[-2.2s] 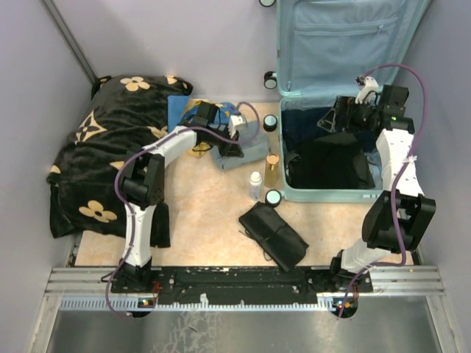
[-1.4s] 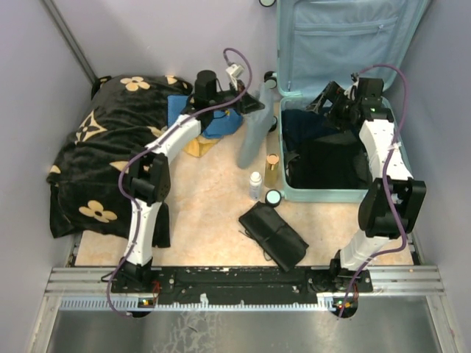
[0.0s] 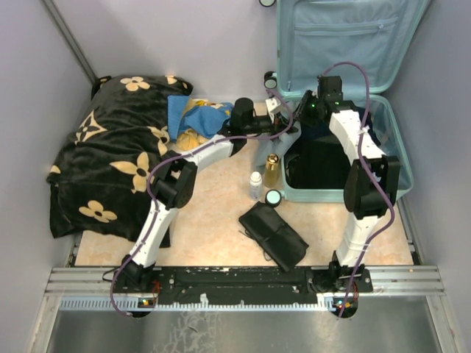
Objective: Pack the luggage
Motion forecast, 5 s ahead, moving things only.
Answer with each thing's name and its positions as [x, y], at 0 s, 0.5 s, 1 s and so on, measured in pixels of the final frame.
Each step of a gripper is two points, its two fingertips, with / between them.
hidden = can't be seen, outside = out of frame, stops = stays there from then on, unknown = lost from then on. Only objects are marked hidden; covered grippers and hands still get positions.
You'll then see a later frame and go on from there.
folded light blue jeans: [276, 143] [284, 132] [299, 129] [315, 129] stops
black leather pouch: [274, 235] [274, 235] [274, 235] [274, 235] [274, 235] [274, 235] [274, 235] [274, 235] [276, 233] [279, 230] [284, 219]
robot's left gripper: [298, 130]/[298, 130] [281, 105]/[286, 122] [245, 102]/[254, 117] [232, 109]/[242, 124] [227, 111]/[238, 125] [225, 131]/[231, 149] [218, 156]/[222, 177] [215, 162]/[219, 184] [211, 161]/[216, 182] stops
robot's right gripper: [290, 119]/[294, 120] [304, 115]/[305, 116] [335, 112]/[336, 112] [337, 121]/[338, 121] [330, 104]/[346, 100] [286, 145]/[293, 140] [296, 137]/[309, 126] [288, 214]/[287, 191] [278, 238]/[271, 226] [274, 231]/[274, 231] [278, 211]/[278, 211]

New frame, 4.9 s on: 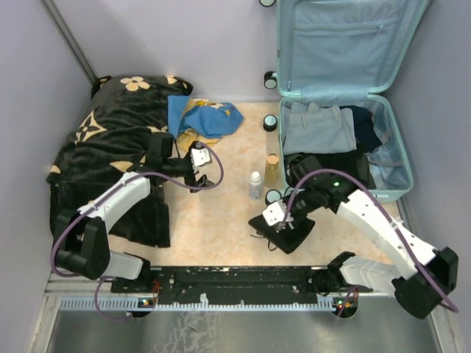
black leather pouch: [282, 227] [290, 186] [339, 145] [356, 146] [365, 153] [373, 159] stops
white bottle: [255, 185] [255, 185] [255, 185] [255, 185] [255, 185] [255, 185] [255, 185] [255, 185] [253, 185] [253, 167] [256, 157]
robot's left gripper: [210, 162]/[215, 183] [211, 157]/[216, 179] [213, 145]/[219, 166] [214, 143]/[221, 163] [213, 143]/[220, 163] [215, 139]/[222, 160] [236, 161]/[238, 182] [255, 173]/[256, 191] [253, 176]/[255, 186] [251, 154]/[253, 163] [255, 147]/[255, 156]
robot's right gripper: [276, 217]/[276, 217] [289, 177]/[289, 177] [341, 126]/[341, 126] [374, 131]/[374, 131] [379, 163]/[379, 162] [376, 158]/[382, 134] [340, 136]/[355, 111] [314, 147]/[330, 129] [301, 160]/[315, 143] [266, 177]/[273, 156] [252, 170]/[258, 153]

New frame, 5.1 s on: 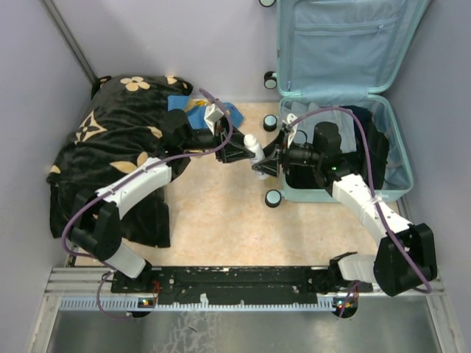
white bottle: [256, 156] [303, 151] [350, 146] [385, 143] [383, 137] [381, 130] [380, 126] hidden hidden hidden [380, 126]
amber bottle with gold cap: [272, 170] [272, 170] [272, 170] [272, 170] [272, 170] [272, 170] [272, 170] [272, 168] [267, 159] [259, 143] [255, 133]
robot's left gripper: [255, 145]/[255, 154] [245, 128]/[250, 145] [241, 126]/[250, 141] [234, 128]/[243, 142] [228, 131]/[237, 141] [234, 141]/[241, 157] [265, 153]/[266, 171] [277, 162]/[277, 172] [271, 150]/[273, 159] [259, 126]/[260, 134] [259, 120]/[259, 127]
robot's right gripper: [252, 165]/[256, 154] [280, 142]/[285, 135] [355, 124]/[364, 123] [382, 150]/[392, 150] [368, 134]/[381, 132] [364, 120]/[389, 117] [351, 105]/[374, 98] [329, 134]/[347, 130] [316, 133]/[332, 125] [280, 137]/[293, 122] [248, 146]/[257, 127]

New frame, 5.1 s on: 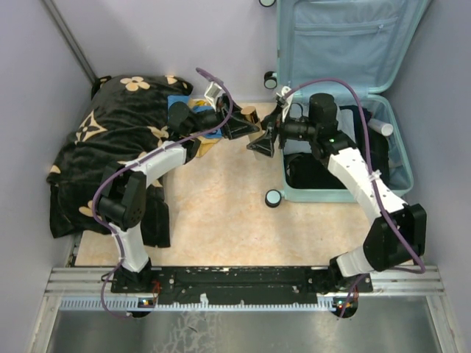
folded light blue jeans: [319, 129] [319, 129] [319, 129] [319, 129] [319, 129] [319, 129] [319, 129] [319, 129] [317, 129] [302, 129] [287, 129]
black leather pouch: [374, 157] [374, 157] [374, 157] [374, 157] [374, 157] [374, 157] [374, 157] [374, 157] [372, 157] [358, 157] [343, 154]
white bottle: [380, 126] hidden hidden hidden [380, 126] [380, 126] [380, 126] [379, 126] [376, 126] [361, 126] [348, 124]
amber bottle with gold cap: [255, 132] [290, 129] [331, 126] [379, 137] [383, 158] [378, 166] [378, 166] [377, 166] [376, 166] [360, 167] [346, 164]
mint hard-shell suitcase: [344, 99] [344, 99] [344, 99] [344, 99] [344, 99] [344, 99] [344, 99] [344, 99] [343, 99] [325, 99] [311, 99]
robot's left gripper: [259, 120]/[259, 127] [259, 119]/[260, 126] [256, 105]/[260, 121] [252, 118]/[262, 131] [247, 122]/[259, 134] [249, 114]/[261, 126] [264, 123]/[278, 133] [259, 127]/[274, 135] [239, 124]/[255, 130] [241, 127]/[257, 133] [213, 113]/[229, 116]
robot's right gripper: [247, 145]/[255, 127] [252, 138]/[257, 131] [315, 127]/[322, 124] [372, 143]/[382, 143] [375, 153]/[396, 153] [387, 105]/[412, 105] [386, 131]/[405, 131] [390, 136]/[391, 136] [386, 135]/[386, 135] [372, 136]/[373, 136] [356, 133]/[357, 133]

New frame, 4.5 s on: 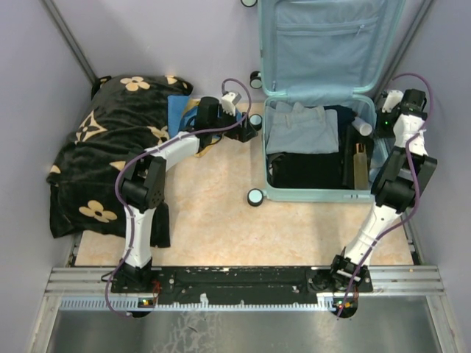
folded light blue jeans: [302, 129] [288, 129] [254, 129] [244, 130] [244, 130] [244, 130] hidden hidden hidden hidden hidden
black leather pouch: [358, 157] [344, 154] [311, 152] [300, 153] [300, 153] [300, 153] hidden hidden hidden hidden hidden
white bottle: [361, 126] [348, 124] [315, 121] [305, 122] [305, 122] [305, 122] hidden hidden hidden hidden hidden
amber bottle with gold cap: [361, 167] [347, 164] [314, 161] [304, 163] [304, 163] [304, 163] hidden hidden hidden hidden hidden
mint hard-shell suitcase: [325, 99] [311, 99] [272, 100] [261, 100] [264, 108] [263, 123] [263, 129] [263, 135] stops
blue and yellow garment: [202, 124] [202, 124] [191, 123] stops
robot's left gripper: [241, 127]/[257, 133] [216, 116]/[231, 118] [202, 61]/[217, 69] [203, 64]/[210, 68] [203, 70]/[210, 77] [181, 105]/[191, 119] [182, 165]/[189, 180] [184, 159]/[192, 179] [195, 160]/[196, 174] [201, 158]/[201, 171] [202, 164]/[204, 181]
robot's right gripper: [372, 136]/[373, 136] [358, 133]/[359, 133] [317, 129]/[320, 130] [310, 130]/[319, 130] [315, 91]/[333, 86] [318, 126]/[338, 115] [339, 188]/[362, 176] [343, 180]/[362, 171] [338, 175]/[356, 168] [343, 170]/[360, 165] [341, 169]/[356, 165]

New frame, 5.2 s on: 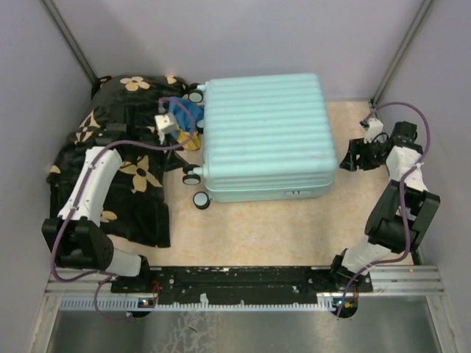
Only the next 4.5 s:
mint hard-shell suitcase: [266, 138] [266, 138] [266, 138] [266, 134] [265, 125] [273, 122] [284, 123] [294, 124] [293, 125] [296, 122]
robot's left gripper: [184, 149]/[189, 163] [178, 131]/[185, 136] [176, 105]/[186, 110] [170, 94]/[180, 98] [200, 158]/[205, 163] [248, 173]/[250, 181] [219, 151]/[221, 163] [191, 85]/[199, 92] [218, 119]/[223, 124] [226, 143]/[229, 151]
robot's right gripper: [342, 166]/[355, 164] [343, 159]/[353, 159] [342, 188]/[348, 187] [318, 188]/[322, 188] [322, 161]/[325, 163] [360, 147]/[364, 149] [362, 156]/[366, 158] [335, 168]/[338, 170] [333, 165]/[337, 167] [347, 132]/[354, 133]

